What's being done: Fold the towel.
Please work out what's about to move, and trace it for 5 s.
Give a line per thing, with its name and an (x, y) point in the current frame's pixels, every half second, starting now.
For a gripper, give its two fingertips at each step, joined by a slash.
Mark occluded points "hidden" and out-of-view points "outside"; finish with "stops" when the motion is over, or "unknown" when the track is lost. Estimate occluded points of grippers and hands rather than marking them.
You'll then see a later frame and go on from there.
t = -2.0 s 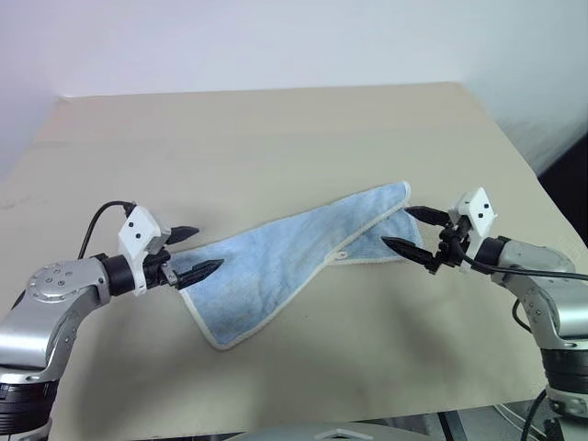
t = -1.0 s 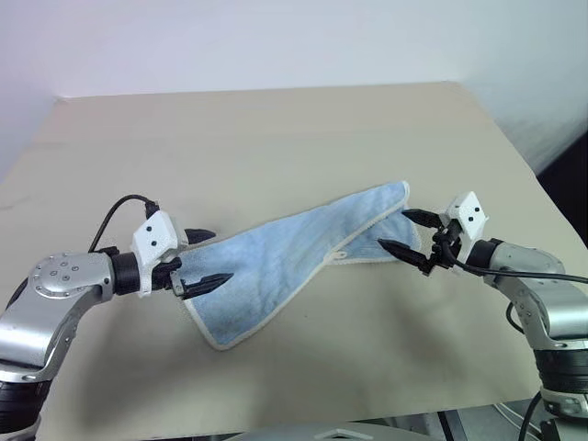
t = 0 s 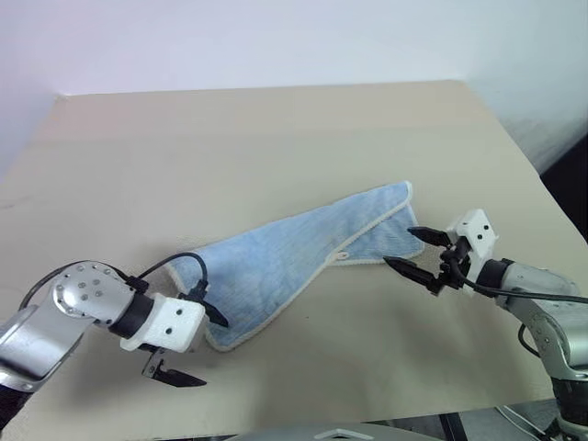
light blue towel: (289, 254) (289, 254) (292, 252) (294, 247) (291, 245) (290, 244) (294, 238) (299, 230) (296, 225) (294, 220) (288, 215)
left gripper: (229, 325)/(207, 383) (238, 319)/(220, 369) (230, 322)/(228, 329) (207, 302)/(207, 309) (208, 298)/(208, 303) (209, 292)/(209, 298) (209, 257)/(210, 262) (203, 213)/(204, 217) (185, 223)/(186, 227) (164, 227)/(165, 232) (164, 212)/(174, 221)
right gripper: (407, 230)/(383, 258) (411, 229)/(386, 258) (412, 229)/(387, 259) (412, 190)/(390, 227) (405, 174)/(393, 213) (394, 173)/(389, 208) (400, 183)/(402, 192) (418, 186)/(420, 191) (424, 214)/(423, 220) (427, 241)/(424, 247) (411, 204)/(408, 216)

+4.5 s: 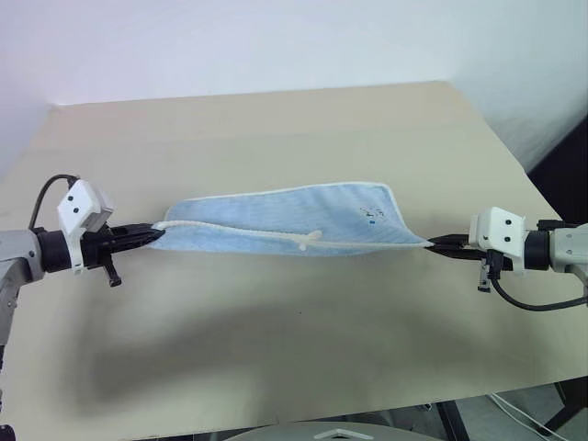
light blue towel: (294, 220) (288, 215) (281, 209) (282, 209) (283, 209) (283, 209) (285, 209) (281, 208) (301, 208) (315, 210) (310, 212)
left gripper: (164, 227)/(165, 232) (164, 212)/(174, 221) (165, 198)/(183, 211) (189, 194)/(207, 218) (218, 188)/(237, 219) (241, 186)/(259, 222) (247, 199)/(263, 237) (260, 198)/(276, 237) (254, 201)/(272, 238) (256, 199)/(273, 236) (258, 198)/(277, 234)
right gripper: (427, 241)/(424, 247) (411, 204)/(408, 216) (395, 167)/(391, 186) (389, 184)/(383, 198) (380, 212)/(375, 212) (379, 229)/(364, 207) (392, 232)/(380, 205) (379, 217)/(373, 183) (407, 209)/(405, 202) (388, 209)/(387, 208) (338, 211)/(337, 215)

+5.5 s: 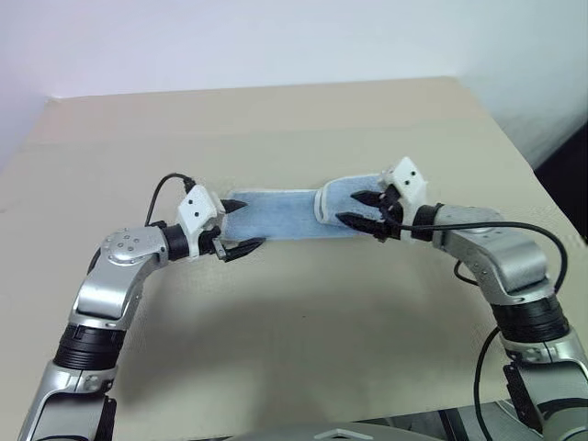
light blue towel: (310, 212) (310, 212) (308, 213) (315, 214) (324, 213) (292, 203) (235, 187) (246, 190) (262, 196) (272, 199) (267, 200)
left gripper: (248, 204)/(266, 239) (211, 202)/(243, 216) (221, 239)/(243, 230) (236, 247)/(254, 224) (253, 229)/(266, 202) (224, 197)/(229, 186) (165, 168)/(168, 162) (193, 159)/(205, 158) (221, 159)/(247, 165) (232, 161)/(262, 172) (220, 155)/(238, 161)
right gripper: (350, 195)/(335, 216) (344, 197)/(342, 199) (347, 185)/(346, 188) (349, 184)/(347, 187) (351, 197)/(349, 200) (355, 202)/(353, 206) (361, 205)/(359, 209) (354, 196)/(352, 199) (344, 184)/(342, 188) (328, 175)/(326, 179) (320, 171)/(314, 177)

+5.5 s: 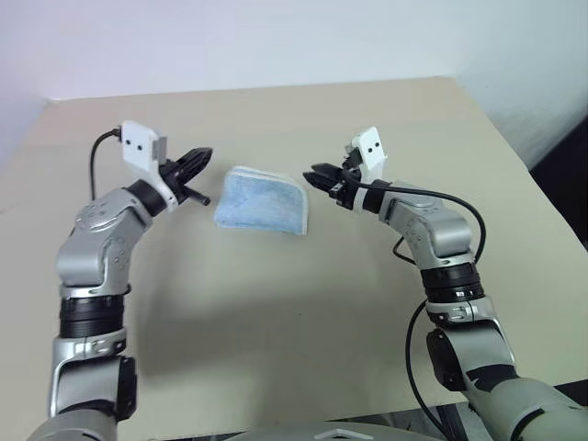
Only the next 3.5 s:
light blue towel: (263, 200) (262, 200) (254, 199) (249, 198) (273, 184) (337, 170) (403, 188) (468, 207)
left gripper: (209, 149)/(213, 150) (194, 178)/(198, 180) (191, 181)/(195, 182) (193, 184)/(196, 185) (195, 185)/(198, 187) (209, 185)/(212, 186) (234, 186)/(238, 188) (259, 188)/(263, 190)
right gripper: (311, 166)/(302, 174) (300, 209)/(294, 201) (271, 210)/(260, 196) (263, 207)/(255, 196) (291, 187)/(289, 183) (357, 173)/(354, 163) (426, 202)/(421, 180) (494, 232)/(488, 198)

